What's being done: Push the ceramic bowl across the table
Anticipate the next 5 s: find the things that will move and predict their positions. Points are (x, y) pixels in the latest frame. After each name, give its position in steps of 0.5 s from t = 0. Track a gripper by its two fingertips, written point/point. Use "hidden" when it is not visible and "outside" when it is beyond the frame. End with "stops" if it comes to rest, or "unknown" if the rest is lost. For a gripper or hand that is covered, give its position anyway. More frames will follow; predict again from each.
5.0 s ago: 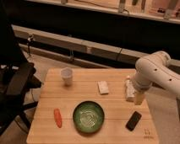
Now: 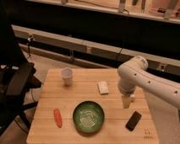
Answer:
robot's right gripper: (124, 108)/(118, 89) (122, 109)/(115, 90) (120, 110)/(113, 91) (119, 111)/(112, 92) (117, 111)/(111, 93) (116, 112)/(110, 94) (115, 113)/(108, 94) (114, 113)/(107, 95) (113, 113)/(106, 96) (113, 114)/(106, 96) (112, 115)/(104, 97)

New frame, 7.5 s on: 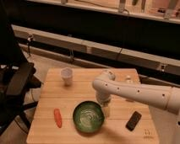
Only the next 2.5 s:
robot's right gripper: (105, 117)/(98, 102) (107, 112)/(105, 108) (113, 112)/(112, 111) (109, 115)/(109, 114) (108, 113)/(108, 112) (106, 113)/(105, 112)

